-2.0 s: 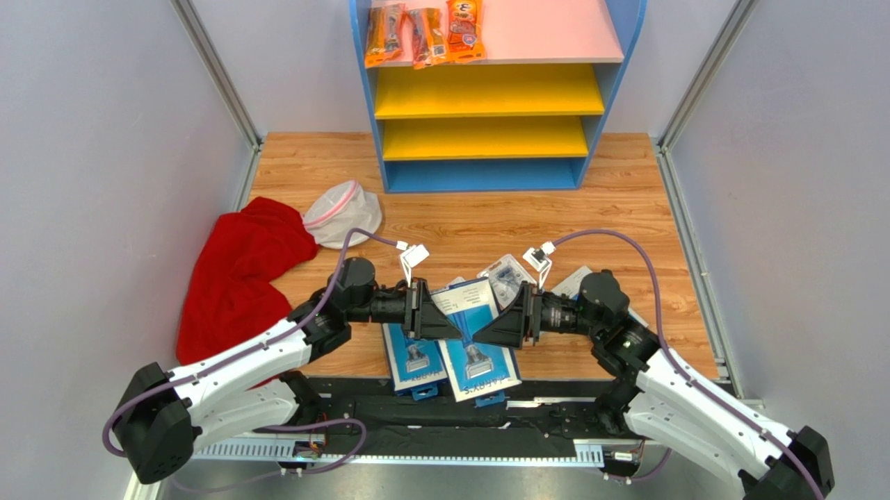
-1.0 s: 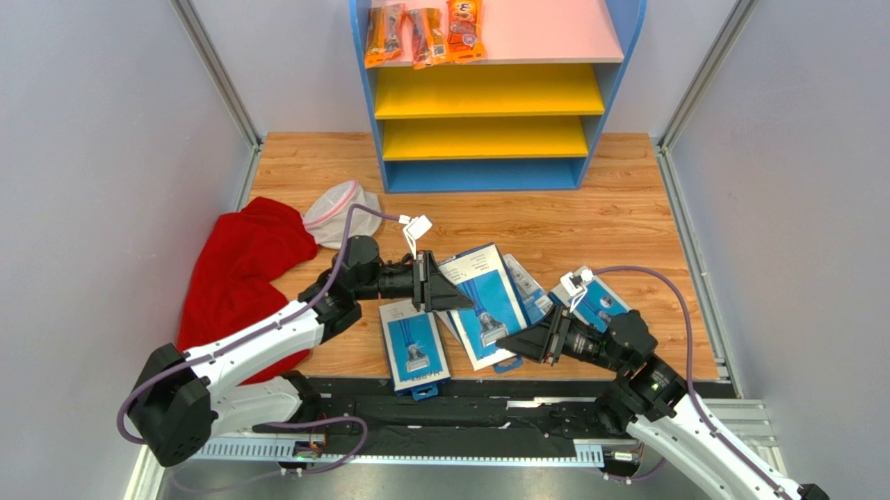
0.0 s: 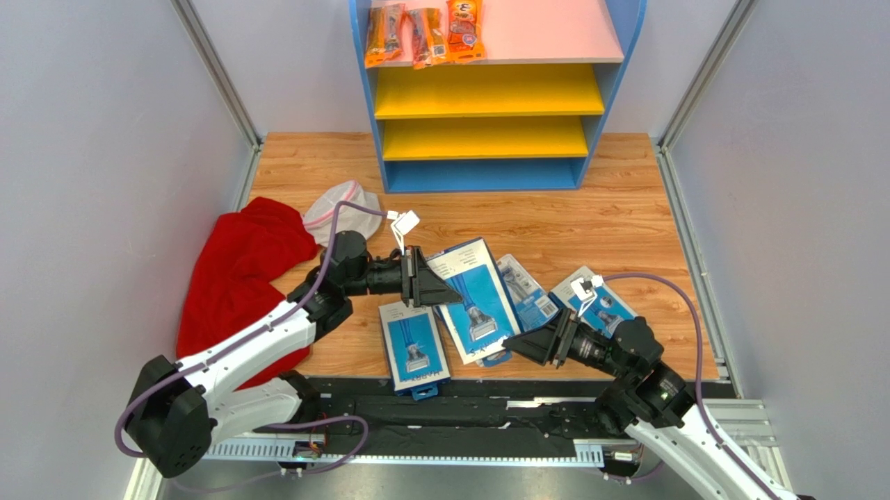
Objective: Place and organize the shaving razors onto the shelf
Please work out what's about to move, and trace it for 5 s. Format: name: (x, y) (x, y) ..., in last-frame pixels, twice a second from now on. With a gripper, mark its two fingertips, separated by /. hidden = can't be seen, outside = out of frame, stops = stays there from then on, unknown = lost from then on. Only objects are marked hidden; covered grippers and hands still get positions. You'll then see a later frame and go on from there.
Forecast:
blue razor box: (473, 301) (474, 307) (471, 311) (459, 311) (416, 256) (414, 182) (419, 135) (425, 102) (418, 82) (405, 76) (402, 74)
robot's left gripper: (460, 295)/(463, 297) (461, 300)/(463, 301) (418, 281)/(446, 288) (324, 284)/(367, 284) (316, 296)/(358, 295) (319, 297)/(360, 297) (322, 297)/(362, 299) stops
robot's right gripper: (503, 343)/(510, 341) (505, 341)/(508, 340) (504, 343)/(507, 343) (492, 338)/(498, 338) (453, 280)/(458, 282) (446, 205)/(450, 209) (449, 160)/(451, 167) (450, 122)/(452, 130) (439, 103)/(441, 112) (424, 99)/(426, 108) (420, 95)/(422, 104)

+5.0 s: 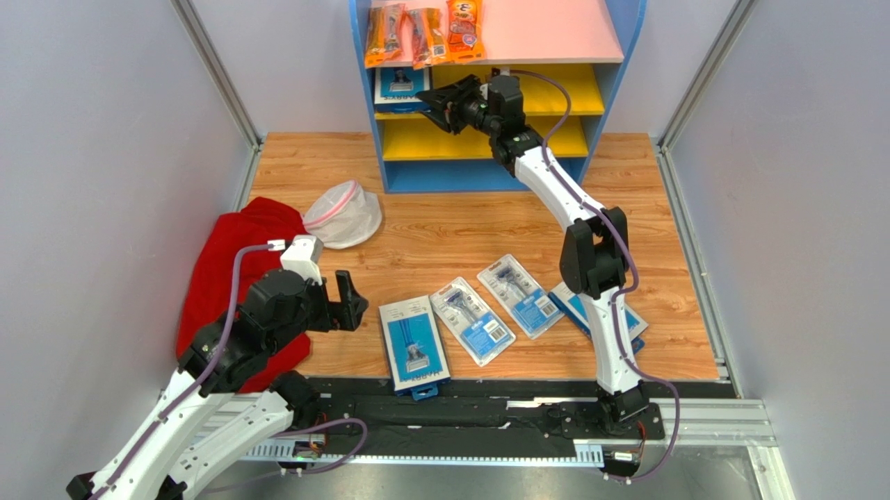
robot's left gripper: (327, 298)/(366, 300) (329, 299)/(368, 302) (331, 299)/(369, 302) (333, 298)/(371, 302) (333, 298)/(371, 302) (334, 299)/(372, 303) (334, 299)/(372, 303) (335, 299)/(373, 303) (335, 299)/(373, 303) (343, 301)/(381, 305) (367, 356)/(400, 351)
robot's right gripper: (420, 95)/(422, 105) (419, 94)/(424, 112) (422, 102)/(429, 121) (426, 119)/(433, 137) (422, 97)/(425, 110) (417, 93)/(422, 112) (418, 97)/(427, 121) (423, 118)/(433, 143) (432, 135)/(441, 159) (478, 214)/(495, 227) (466, 343)/(488, 349)

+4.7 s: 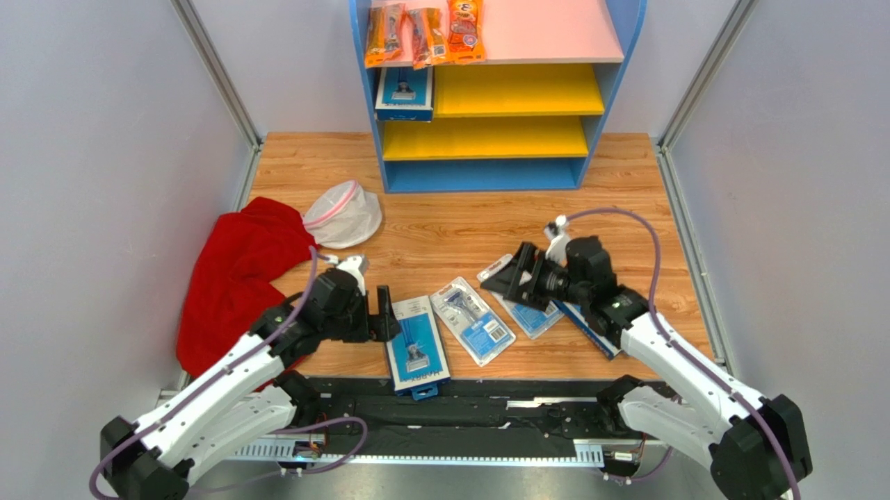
blue razor box: (414, 343) (414, 343) (413, 343) (415, 343) (429, 343) (444, 343) (448, 355) (444, 364) (446, 351) (459, 317) (469, 299)
robot's left gripper: (364, 329)/(399, 328) (377, 352)/(407, 346) (381, 348)/(411, 341) (392, 349)/(420, 343) (392, 347)/(416, 342) (400, 341)/(422, 340) (420, 335)/(433, 342) (429, 341)/(431, 344) (429, 335)/(430, 336) (438, 296)/(440, 295) (455, 284)/(455, 283)
robot's right gripper: (481, 285)/(501, 295) (453, 350)/(474, 357) (416, 357)/(436, 364) (411, 354)/(430, 361) (416, 367)/(424, 371) (440, 359)/(447, 361) (447, 385)/(452, 384) (447, 396)/(450, 393) (454, 377)/(471, 370) (500, 346)/(510, 349) (496, 339)/(507, 344)

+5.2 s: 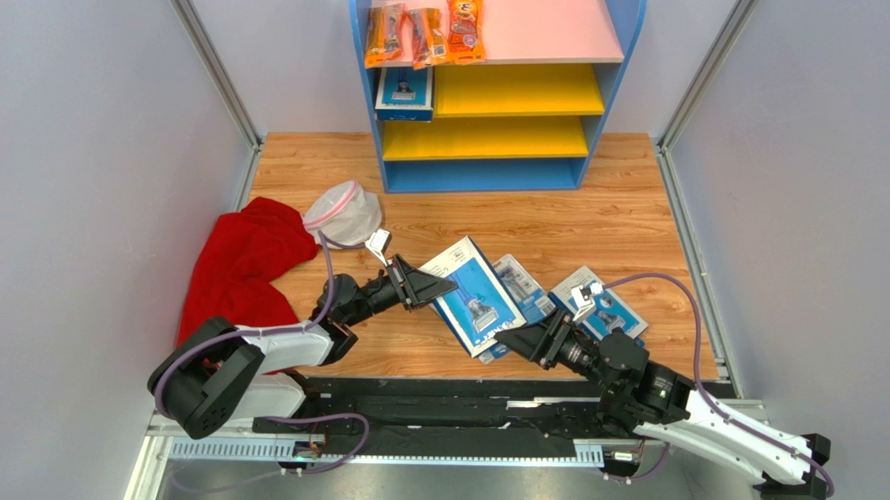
blue razor box: (471, 297) (472, 299) (475, 304) (478, 306) (464, 279) (447, 193) (475, 142) (484, 114) (477, 89) (466, 86) (460, 78)
robot's left gripper: (455, 283)/(455, 282) (457, 286)/(457, 284) (443, 286)/(455, 285) (352, 296)/(388, 288) (345, 308)/(382, 302) (344, 314)/(382, 310) (345, 314)/(382, 311) (347, 314)/(384, 311) (350, 316)/(386, 314) stops
robot's right gripper: (496, 336)/(504, 340) (492, 335)/(496, 337) (496, 339)/(499, 340) (501, 344)/(506, 346) (480, 318)/(489, 320) (458, 231)/(465, 236) (493, 165)/(495, 173) (498, 140)/(498, 149) (486, 109)/(487, 119) (468, 109)/(470, 119) (465, 91)/(466, 101)

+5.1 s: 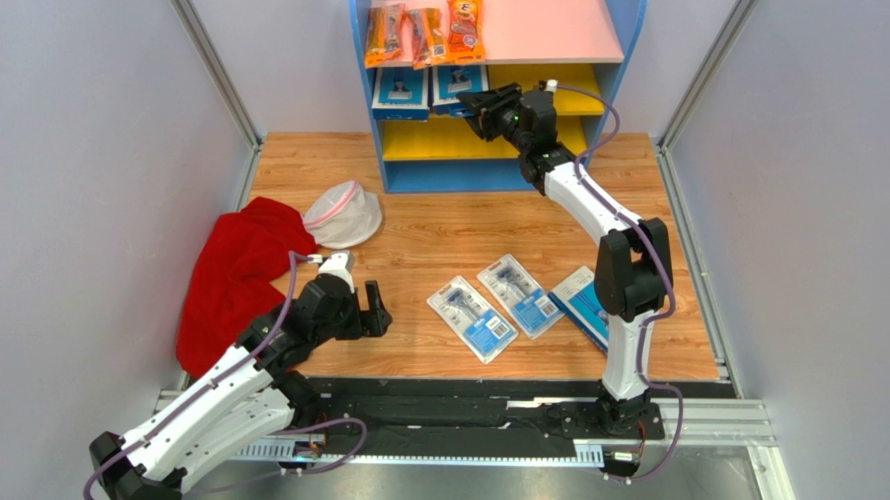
blue razor box: (599, 311) (599, 311) (599, 311) (599, 311) (599, 311) (599, 311) (593, 306) (562, 308) (536, 317) stops
clear razor blister pack: (471, 319) (471, 319) (471, 319) (471, 319) (471, 319) (471, 319) (471, 319) (465, 323) (438, 328) stops
clear razor blister pack: (520, 296) (520, 296) (520, 296) (520, 296) (520, 296) (520, 296) (520, 296) (495, 291) (473, 286) stops
robot's left gripper: (354, 319)/(389, 317) (355, 320)/(390, 318) (356, 321)/(390, 319) (362, 320)/(395, 320) (387, 312)/(418, 314) (421, 306)/(449, 310) (434, 312)/(461, 318) (436, 311)/(463, 316) (448, 320)/(476, 324) (489, 328)/(515, 325) (504, 334)/(531, 328)
robot's right gripper: (461, 94)/(463, 105) (457, 97)/(460, 109) (452, 101)/(460, 126) (461, 115)/(469, 140) (495, 184)/(513, 206) (590, 258)/(615, 283) (595, 279)/(618, 302) (561, 287)/(580, 306) (527, 304)/(548, 319) (547, 299)/(572, 317) (533, 310)/(553, 326)

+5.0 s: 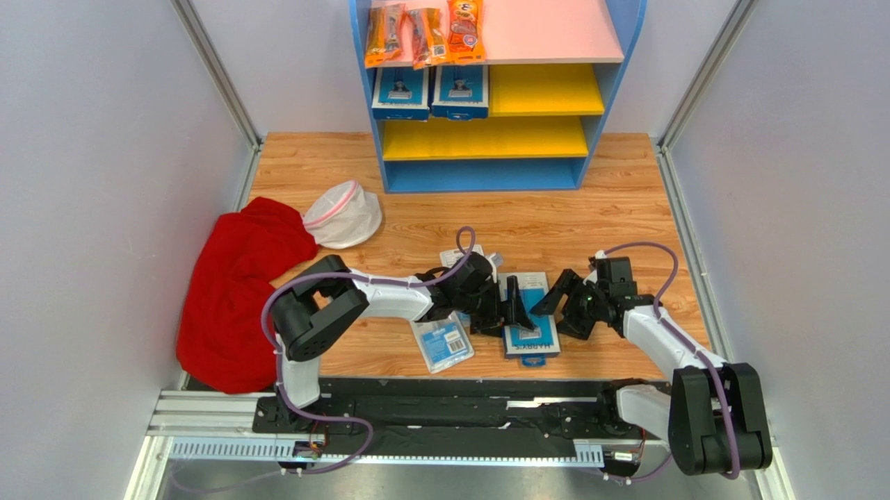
blue razor box: (530, 315) (519, 314) (516, 318) (509, 288) (514, 251) (520, 245) (525, 249) (528, 256) (525, 261) (523, 265) (520, 238)
robot's left gripper: (505, 334)/(532, 328) (511, 339)/(534, 335) (512, 341)/(514, 341) (500, 303)/(503, 302) (517, 275)/(519, 273) (524, 271)/(525, 269) (534, 280)/(535, 278) (532, 284)/(538, 275) (493, 278)/(515, 272) (407, 280)/(442, 275) (375, 296)/(413, 294)
robot's right gripper: (531, 310)/(551, 326) (523, 313)/(538, 330) (525, 306)/(539, 322) (529, 294)/(539, 306) (536, 290)/(536, 300) (537, 290)/(536, 301) (540, 287)/(539, 293) (540, 288)/(539, 293) (539, 291)/(538, 297) (538, 294)/(537, 299) (536, 269)/(537, 276)

